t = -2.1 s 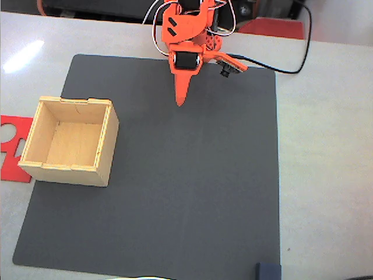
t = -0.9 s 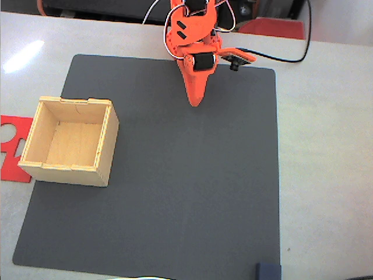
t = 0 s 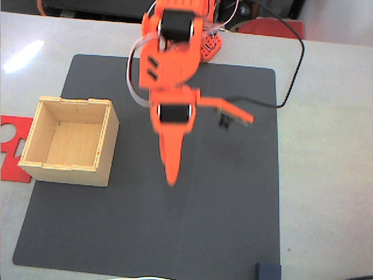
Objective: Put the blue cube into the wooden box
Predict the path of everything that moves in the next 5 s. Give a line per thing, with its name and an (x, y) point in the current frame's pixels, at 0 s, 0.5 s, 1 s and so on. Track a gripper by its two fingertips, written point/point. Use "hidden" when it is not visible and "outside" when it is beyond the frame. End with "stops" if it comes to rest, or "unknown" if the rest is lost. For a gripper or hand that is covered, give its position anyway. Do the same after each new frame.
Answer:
gripper: (167, 168)/(171, 186) (204, 237)/(218, 264) (220, 269)/outside (281, 270)/outside (286, 274)/outside outside (262, 273)/outside (254, 263)/(267, 279) (258, 262)/(264, 270) (259, 262)/(262, 266) (261, 265)/(268, 274)

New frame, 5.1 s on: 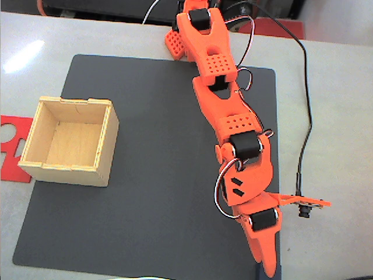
gripper: (261, 266)/(270, 278) (272, 279)/outside (268, 271)/(279, 279) (264, 261)/(273, 270) (236, 223)/(246, 242) (264, 275)/outside (275, 272)/outside (268, 262)/(282, 271) (232, 235)/(241, 252) (275, 279)/outside outside

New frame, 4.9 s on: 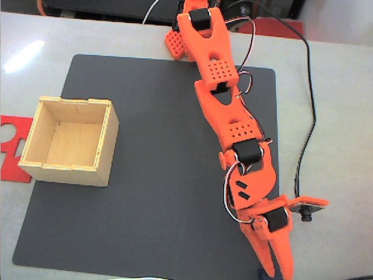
gripper: outside (278, 279)/(280, 279) (287, 276)/(287, 276) outside outside outside (266, 272)/(267, 272) (248, 233)/(248, 233) (265, 267)/(265, 267) (269, 269)/(269, 269) (278, 274)/(278, 274)

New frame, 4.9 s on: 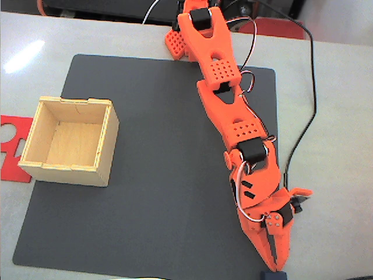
blue cube: (274, 279) (273, 278) (273, 276) (273, 276) (272, 272) (268, 254) stops
gripper: (279, 274)/(279, 274) (279, 277)/(279, 277) outside (273, 278)/(273, 278) (267, 267)/(267, 267) (257, 247)/(257, 247) (260, 215)/(271, 219) (268, 251)/(269, 252) (251, 246)/(253, 248) (277, 252)/(280, 253) (284, 256)/(288, 257)

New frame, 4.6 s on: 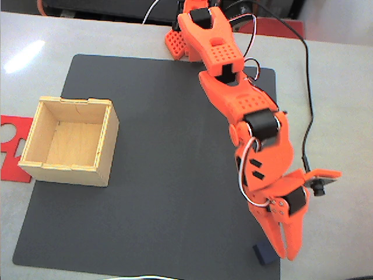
blue cube: (268, 251) (268, 251) (266, 249) (259, 238) (259, 238) (259, 238) (257, 232) (253, 224) (254, 226) (249, 227) (237, 228)
gripper: (288, 260)/(291, 261) (280, 254)/(283, 255) (265, 240)/(265, 241) (241, 211)/(242, 211) (254, 223)/(275, 241) (252, 228)/(272, 247) (254, 226)/(254, 226) (243, 194)/(244, 195) (254, 217)/(273, 235) (252, 217)/(272, 238) (245, 220)/(245, 220)

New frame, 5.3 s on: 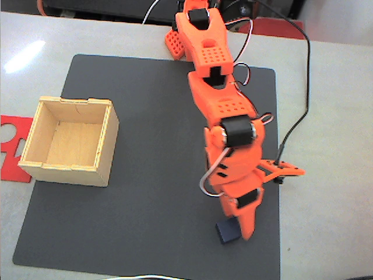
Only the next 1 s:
gripper: (228, 220)/(243, 240) (216, 220)/(233, 247) (222, 224)/(229, 235)

